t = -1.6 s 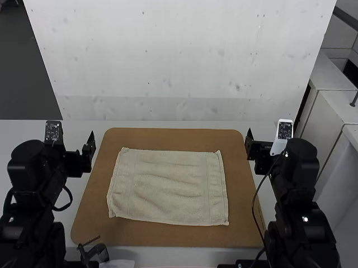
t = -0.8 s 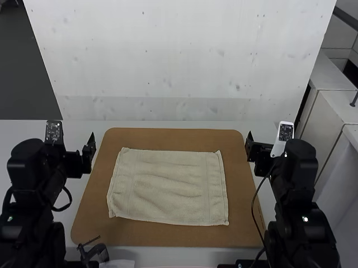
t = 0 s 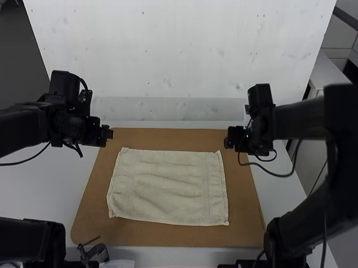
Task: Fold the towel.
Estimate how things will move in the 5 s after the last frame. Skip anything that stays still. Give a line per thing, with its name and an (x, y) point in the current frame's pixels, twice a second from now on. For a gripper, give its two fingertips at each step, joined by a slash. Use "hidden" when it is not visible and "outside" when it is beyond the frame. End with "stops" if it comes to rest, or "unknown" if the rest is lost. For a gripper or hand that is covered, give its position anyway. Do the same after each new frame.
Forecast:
beige towel: (169, 186) (169, 186) (169, 186) (169, 186) (169, 186) (172, 179) (175, 166) (177, 159) (177, 165) (178, 171) (178, 176)
left gripper: (112, 134)/(89, 132) (118, 135)/(95, 135) (124, 136)/(101, 138) (129, 140)/(107, 142) (130, 154)/(117, 153) (129, 149)/(122, 148) (128, 136)/(125, 135) (126, 137)/(123, 136) (124, 154)/(121, 153) (124, 169)/(121, 168) (127, 173)/(121, 172)
right gripper: (225, 144)/(250, 146) (223, 149)/(240, 150) (220, 155)/(230, 155) (218, 159)/(222, 158) (218, 160)/(222, 158) (219, 149)/(222, 149) (220, 131)/(224, 131) (225, 127)/(228, 127) (229, 145)/(233, 146) (231, 155)/(235, 156) (230, 163)/(235, 163)

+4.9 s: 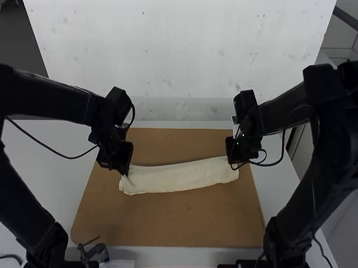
beige towel: (178, 176) (178, 176) (178, 176) (182, 175) (198, 172) (221, 168) (221, 166) (213, 165) (209, 165) (205, 166) (203, 166)
left gripper: (127, 176)/(124, 175) (126, 157)/(112, 160) (124, 138)/(101, 144) (122, 131)/(97, 139) (120, 133)/(94, 142) (119, 133)/(93, 142) (117, 133)/(91, 143) stops
right gripper: (230, 164)/(234, 164) (227, 162)/(240, 163) (224, 160)/(246, 163) (227, 169)/(245, 172) (245, 167)/(255, 167) (267, 159)/(274, 158) (237, 152)/(243, 151) (208, 147)/(216, 145) (200, 140)/(210, 138) (192, 133)/(205, 131) (185, 144)/(195, 142)

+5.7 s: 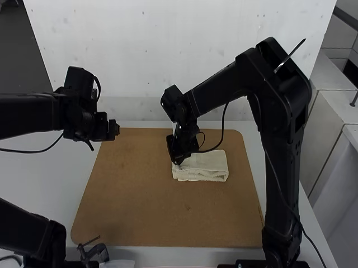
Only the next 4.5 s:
left gripper: (118, 133)/(92, 145) (117, 129)/(91, 139) (115, 125)/(87, 132) (111, 121)/(83, 124) (108, 116)/(78, 116) (89, 102)/(53, 102) (71, 102)/(32, 103) (80, 117)/(45, 115) (97, 133)/(66, 129) (97, 133)/(66, 129)
right gripper: (175, 164)/(179, 164) (197, 134)/(217, 134) (215, 121)/(243, 121) (232, 118)/(262, 120) (248, 115)/(280, 118) (253, 113)/(284, 116) (252, 117)/(282, 121) (250, 121)/(281, 125) (249, 125)/(280, 128) (248, 126)/(280, 128)

